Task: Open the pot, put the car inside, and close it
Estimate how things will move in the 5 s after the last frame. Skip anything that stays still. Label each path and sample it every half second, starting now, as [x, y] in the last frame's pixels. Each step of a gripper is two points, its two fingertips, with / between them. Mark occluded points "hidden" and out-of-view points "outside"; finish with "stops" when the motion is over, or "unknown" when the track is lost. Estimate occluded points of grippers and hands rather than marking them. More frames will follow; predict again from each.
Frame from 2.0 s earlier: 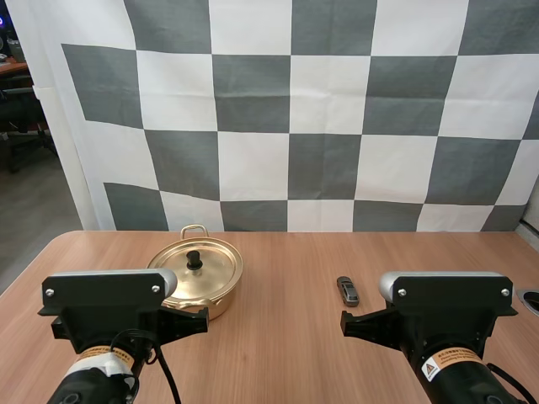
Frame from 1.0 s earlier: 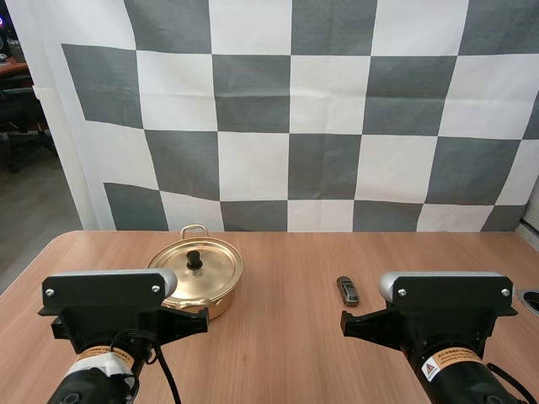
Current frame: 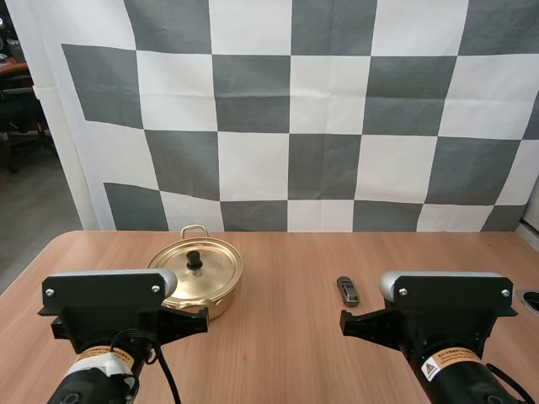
robot's left gripper: [155, 287]/[155, 287] [155, 287]/[155, 287] [145, 235]/[145, 235] [99, 84]/[99, 84] [126, 58]/[126, 58] [165, 107]/[165, 107] [169, 250]/[169, 250] [152, 247]/[173, 254] [155, 218]/[196, 237] [171, 234]/[207, 248] [177, 253]/[212, 265]
robot's right gripper: [391, 287]/[391, 287] [388, 287]/[388, 287] [402, 237]/[402, 237] [433, 86]/[434, 86] [406, 66]/[406, 66] [377, 127]/[377, 127] [375, 235]/[375, 235] [373, 235]/[373, 235] [372, 235]/[372, 235] [366, 235]/[366, 235] [364, 235]/[364, 235]

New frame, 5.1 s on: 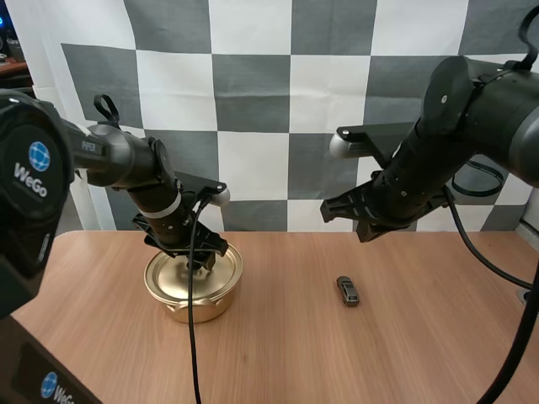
gold pot lid with black knob: [194, 270] [192, 269] [191, 268] [186, 211] [176, 151] [150, 83] stops
robot's left gripper: [178, 254]/[212, 266] [180, 256]/[213, 269] [187, 262]/[202, 267] [188, 226]/[202, 230] [176, 150]/[193, 155] [133, 61]/[161, 69] stops
robot's right gripper: [364, 235]/[364, 235] [363, 235]/[363, 235] [363, 235]/[363, 235] [363, 229]/[363, 229] [363, 227]/[363, 227] [360, 279]/[360, 279] [349, 281]/[373, 275] [337, 262]/[374, 251] [335, 290]/[369, 280] [335, 302]/[368, 289] [344, 307]/[359, 300]

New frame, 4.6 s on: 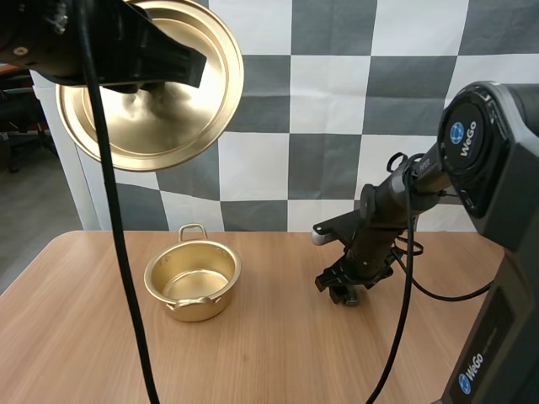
gold pot lid with black knob: [150, 82] [150, 82] [139, 79] [111, 72] [83, 64] [75, 58] [82, 54] stops
small gray toy car: [348, 291] [351, 294] [333, 289] [280, 270] [228, 252] [203, 255] [196, 273] [190, 270] [192, 278] stops
robot's left gripper: [132, 60]/[160, 69] [132, 60]/[160, 69] [132, 60]/[160, 69] [56, 17]/[100, 32] [11, 13]/[60, 30] [20, 11]/[69, 28] [20, 5]/[72, 23] stops
robot's right gripper: [336, 304]/[367, 291] [344, 307]/[359, 301] [345, 297]/[359, 289] [294, 195]/[308, 188] [225, 244]/[237, 236] [202, 248]/[214, 238] [188, 281]/[199, 271] [184, 271]/[194, 259] [187, 286]/[197, 275] [188, 286]/[198, 275] [185, 287]/[200, 270]

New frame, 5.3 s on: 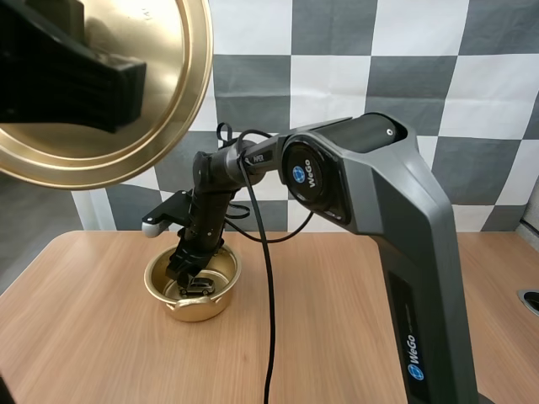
gold pot lid with black knob: [79, 55] [74, 61] [73, 100] [147, 187] [177, 226] [189, 244] [190, 259] [190, 264] [190, 267] stops
robot's left gripper: [17, 5]/[69, 23] [12, 5]/[65, 23] outside/[46, 40] [136, 162]/[157, 169] [172, 208]/[187, 213] [185, 229]/[199, 233] [188, 246]/[202, 249] [188, 260]/[201, 263] [187, 263]/[201, 267] [178, 265]/[210, 276] [179, 241]/[213, 251]
robot's right gripper: [182, 285]/[201, 265] [176, 256]/[197, 231] [209, 196]/[235, 172] [348, 92]/[393, 69] [442, 5]/outside [441, 5]/outside [441, 5]/outside [441, 5]/outside [440, 5]/outside [425, 3]/outside [423, 2]/outside

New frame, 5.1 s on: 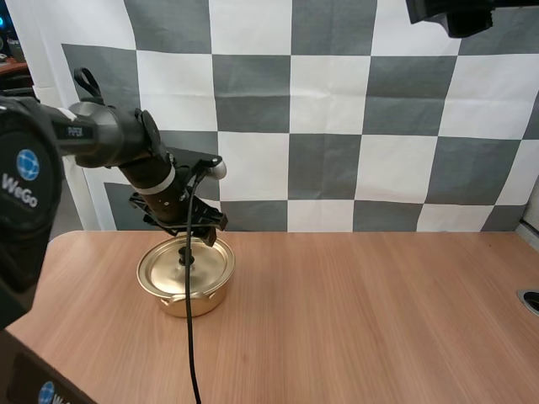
robot's left gripper: [179, 232]/[214, 242] [171, 157]/[212, 173] [171, 45]/[172, 45] [15, 28]/[15, 28] [52, 75]/[52, 75] [104, 121]/[104, 121] [137, 205]/[137, 205] [151, 267]/[151, 267] [155, 288]/[156, 288] stops
robot's right gripper: [423, 2]/outside [422, 2]/outside [424, 8]/outside [416, 103]/[416, 103] [413, 170]/[414, 170] [404, 221]/[404, 221] [404, 248]/[404, 248] [389, 257]/[390, 257] [387, 260]/[387, 260] [383, 279]/[383, 279] [379, 289]/[380, 289]

